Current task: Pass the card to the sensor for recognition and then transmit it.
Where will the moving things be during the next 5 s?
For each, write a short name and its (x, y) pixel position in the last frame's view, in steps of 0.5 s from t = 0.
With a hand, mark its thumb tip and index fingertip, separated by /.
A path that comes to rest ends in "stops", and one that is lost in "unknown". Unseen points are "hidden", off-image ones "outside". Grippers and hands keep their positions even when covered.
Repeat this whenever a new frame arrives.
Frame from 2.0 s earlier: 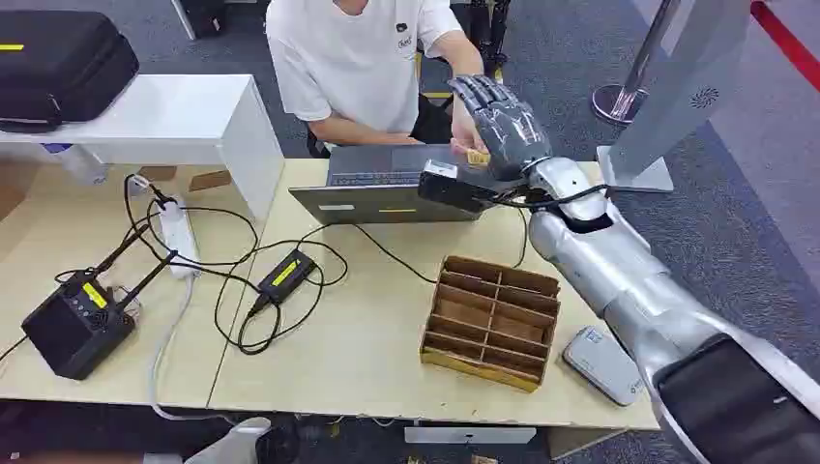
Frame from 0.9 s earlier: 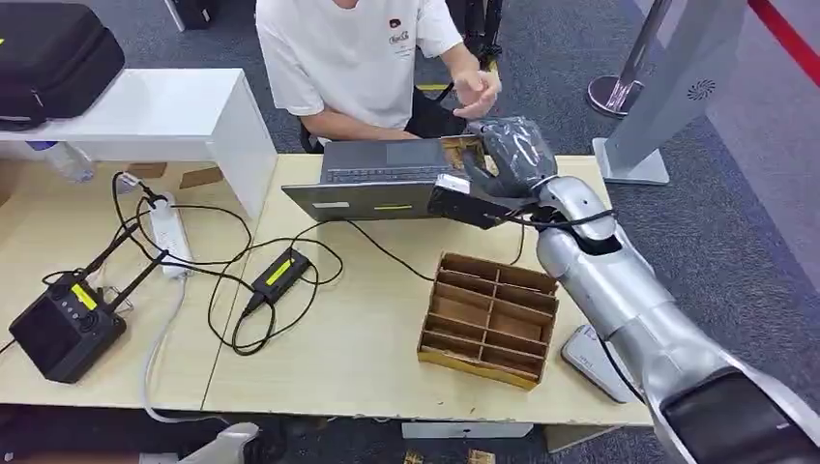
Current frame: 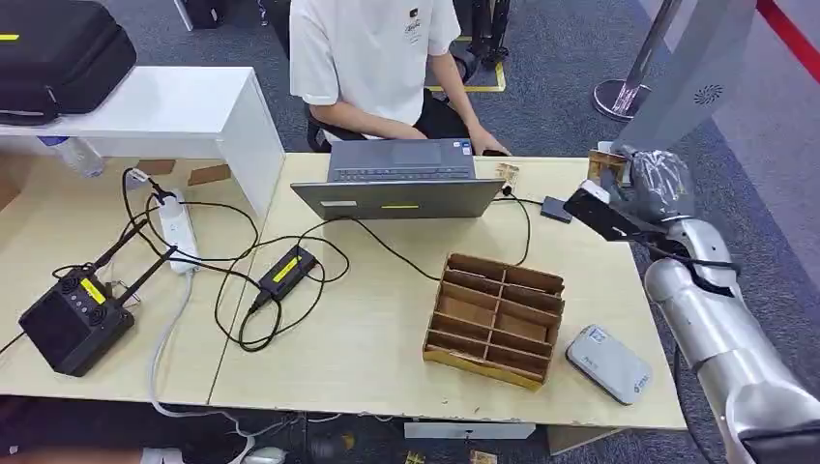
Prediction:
gold patterned card: (609, 168) (632, 233) (615, 285) (633, 317) (650, 337) (634, 332) (574, 248) (528, 203) (485, 169) (447, 159) hidden
right robot hand: (606, 174)/(615, 149) (633, 238)/(655, 219) (618, 291)/(623, 272) (632, 322)/(637, 305) (647, 343)/(655, 327) (632, 337)/(637, 319) (574, 251)/(582, 233) (529, 210)/(536, 190) (488, 180)/(492, 158) (452, 181)/(450, 140) (447, 204)/(437, 121)
human hand on the right: (479, 154)/(498, 156) (479, 154)/(500, 156) (479, 154)/(500, 156) (479, 154)/(500, 156) (479, 154)/(500, 156) (479, 154)/(500, 156) (509, 126)/(541, 136) (495, 135)/(524, 141) (469, 153)/(493, 152) (441, 163)/(461, 159) (504, 138)/(530, 153)

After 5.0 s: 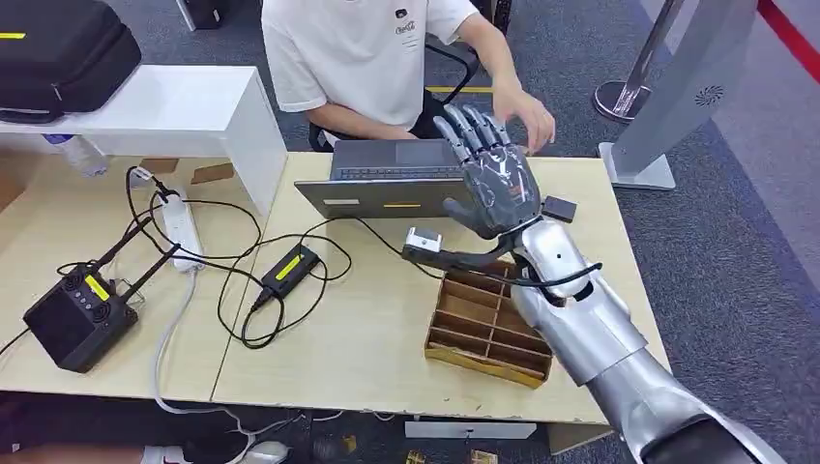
right robot hand: (447, 204)/(437, 121) (454, 235)/(455, 150) (482, 323)/(504, 251) (482, 390)/(505, 319) (461, 412)/(472, 343) (437, 425)/(434, 358) (413, 437)/(396, 373) (409, 401)/(392, 336) (421, 382)/(407, 317) (436, 373)/(427, 307) (448, 372)/(442, 305)
human hand on the right: (504, 138)/(530, 153) (507, 162)/(527, 172) (496, 171)/(518, 182) (489, 172)/(511, 183) (487, 172)/(510, 182) (487, 173)/(511, 182) (486, 173)/(511, 182) (486, 173)/(510, 182) (489, 173)/(507, 181) (491, 173)/(507, 181) (494, 163)/(515, 166)

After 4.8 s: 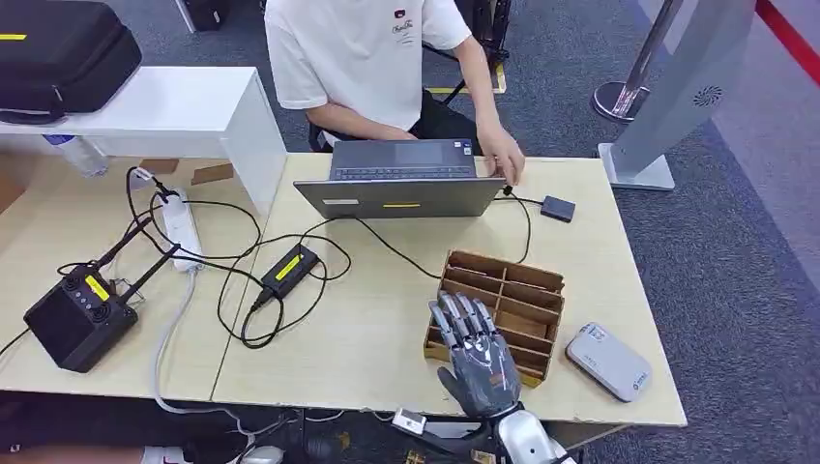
gold patterned card: hidden hidden hidden (471, 346) (473, 345) (459, 312) (451, 286) (455, 174) (449, 144) (446, 126) hidden
brown wooden compartment organizer: (493, 320) (493, 320) (493, 320) (493, 320) (496, 319) (498, 313) (498, 311) (498, 311) (500, 311) (505, 311) (513, 311)
right robot hand: (441, 372)/(433, 305) (460, 372)/(456, 304) (466, 369)/(465, 311) (471, 359)/(471, 331) (475, 354)/(476, 337) (465, 315)/(471, 296) (461, 285)/(459, 264) (466, 176)/(475, 151) (455, 152)/(457, 124) (460, 153)/(455, 102) (536, 181)/(534, 99)
human hand on the right: (491, 172)/(510, 181) (500, 149)/(523, 145) (479, 154)/(501, 156) (479, 154)/(501, 156) (479, 154)/(501, 156) (479, 154)/(501, 156) (492, 154)/(511, 149) (457, 86)/(477, 110) (438, 116)/(456, 121) (465, 132)/(483, 134) (516, 144)/(538, 154)

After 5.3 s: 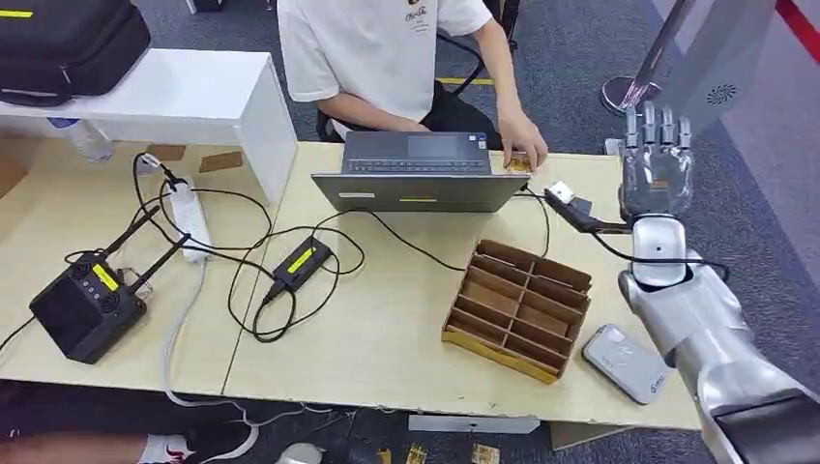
human hand on the right: (506, 163)/(532, 170) (502, 165)/(528, 175) (498, 167)/(524, 179) (497, 168)/(523, 178) (474, 159)/(499, 168) (435, 144)/(463, 154) stops

